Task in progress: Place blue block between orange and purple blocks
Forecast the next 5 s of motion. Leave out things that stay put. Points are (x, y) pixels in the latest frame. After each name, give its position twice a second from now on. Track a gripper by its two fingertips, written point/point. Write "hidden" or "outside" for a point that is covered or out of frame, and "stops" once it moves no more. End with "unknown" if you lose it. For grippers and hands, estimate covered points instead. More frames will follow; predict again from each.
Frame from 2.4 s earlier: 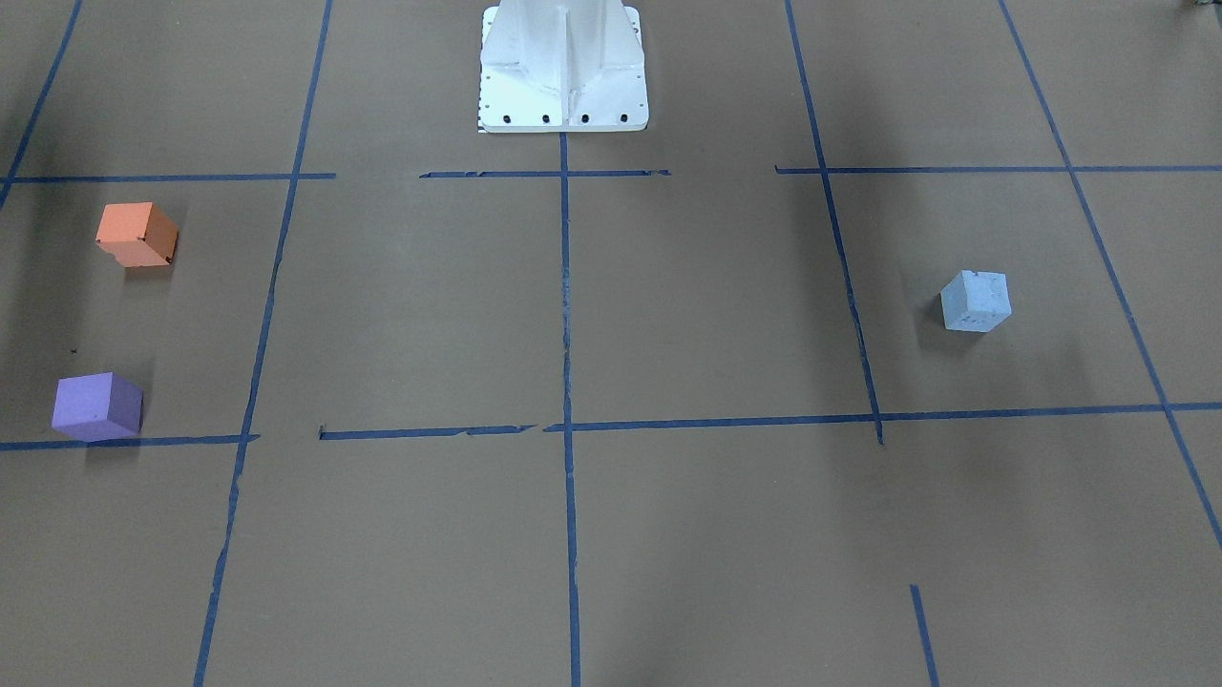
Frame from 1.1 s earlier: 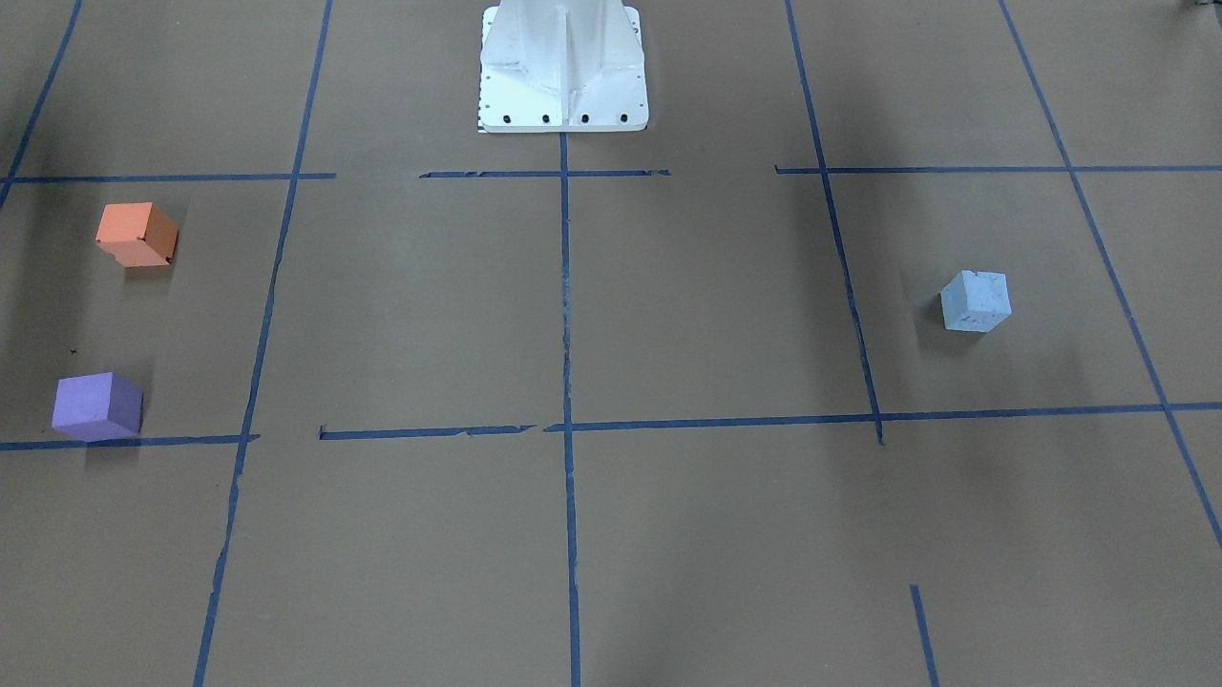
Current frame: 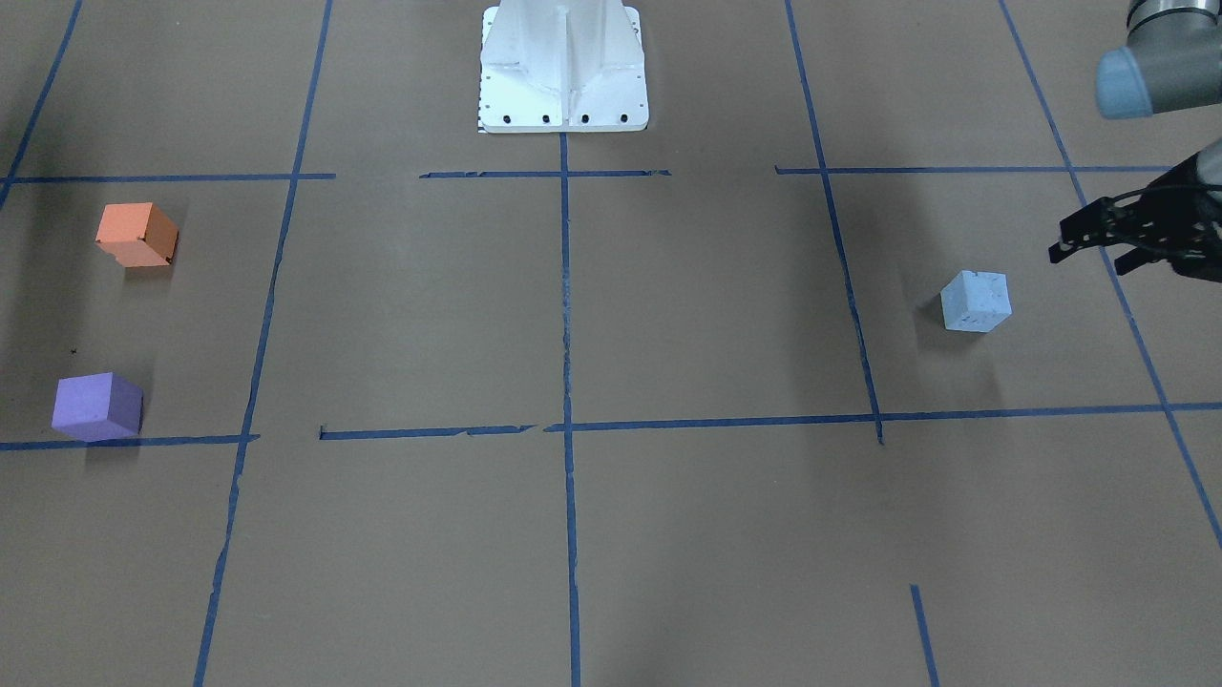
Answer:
light blue block: (976, 302) (976, 302) (976, 302) (967, 303) (851, 297) (681, 282) (627, 290) (584, 300) (568, 307) stops
robot's left gripper: (1118, 269)/(1057, 257) (1037, 288)/(975, 281) (1015, 296)/(954, 288) (989, 309)/(931, 301) (903, 318)/(865, 313) (695, 286)/(655, 281) (602, 299)/(563, 298) (589, 308)/(551, 308) (590, 313)/(540, 312) (592, 315)/(522, 309) (678, 273)/(603, 258)
robot's right gripper: outside outside outside outside outside outside outside outside outside outside (181, 302)/(106, 317)

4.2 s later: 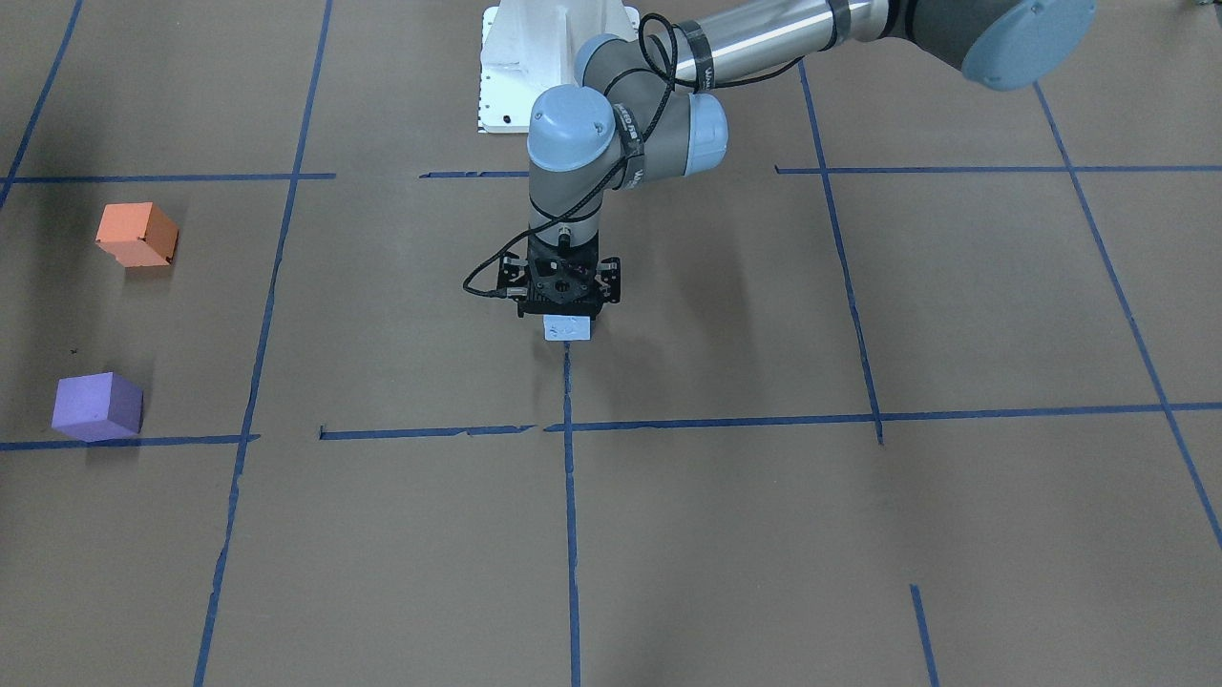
light blue block: (567, 309) (567, 309) (567, 309) (567, 309) (567, 309) (567, 309) (562, 308) (513, 304) (326, 300) (199, 300) (130, 304)
robot's left gripper: (590, 315)/(525, 312) (623, 297)/(550, 286) (750, 250)/(677, 234) (919, 227)/(848, 210) (944, 223)/(873, 205) (944, 219)/(873, 202) stops
robot's right gripper: outside (41, 293)/outside (341, 298)/(270, 308) (539, 295)/(471, 298) (582, 302)/(515, 304) (598, 310)/(533, 312) (595, 325)/(539, 328) (551, 320)/(513, 323) (368, 308)/(326, 311) (181, 317)/(137, 316) (135, 322)/(92, 319)

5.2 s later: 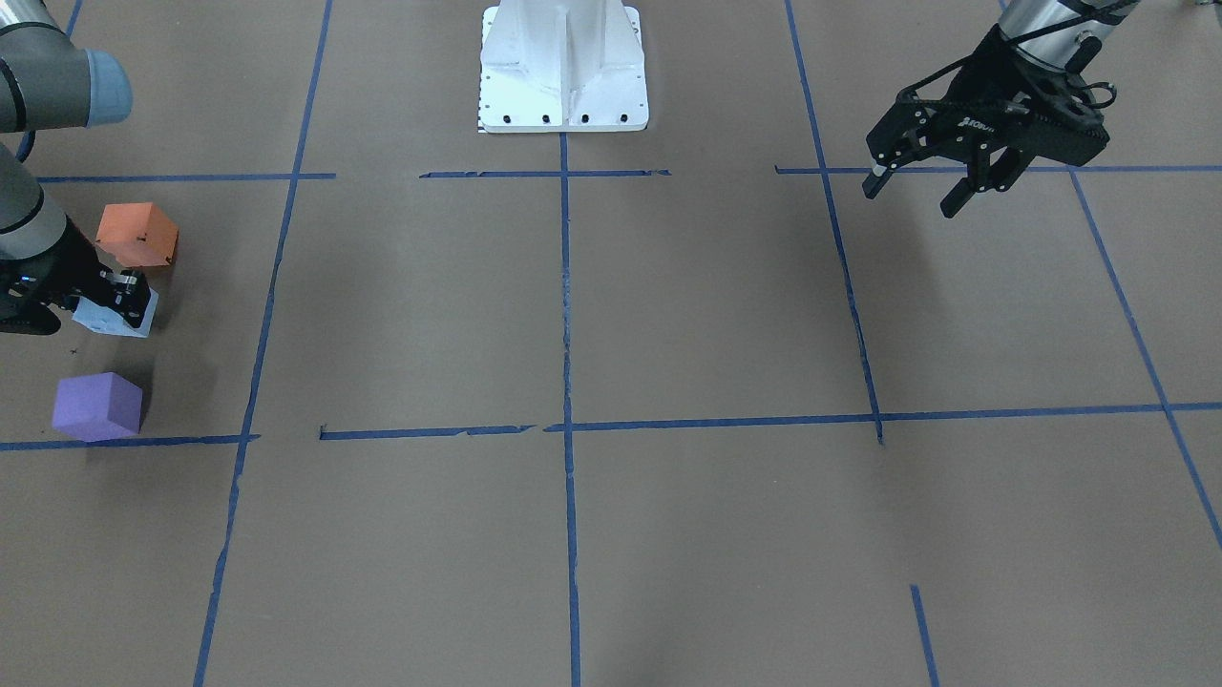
robot's left gripper: (942, 213)/(871, 194) (941, 211)/(870, 193) (941, 210)/(870, 193) (941, 211)/(870, 193) (941, 212)/(870, 195) (957, 225)/(887, 211) (1042, 258)/(968, 238) (1195, 268)/(1121, 247) outside/(1199, 224) outside/(1214, 217) outside
robot's right gripper: (133, 326)/(90, 322) (139, 340)/(97, 336) (139, 343)/(97, 339) (142, 343)/(97, 338) (150, 337)/(80, 333) (108, 320)/(27, 318) outside outside outside outside outside

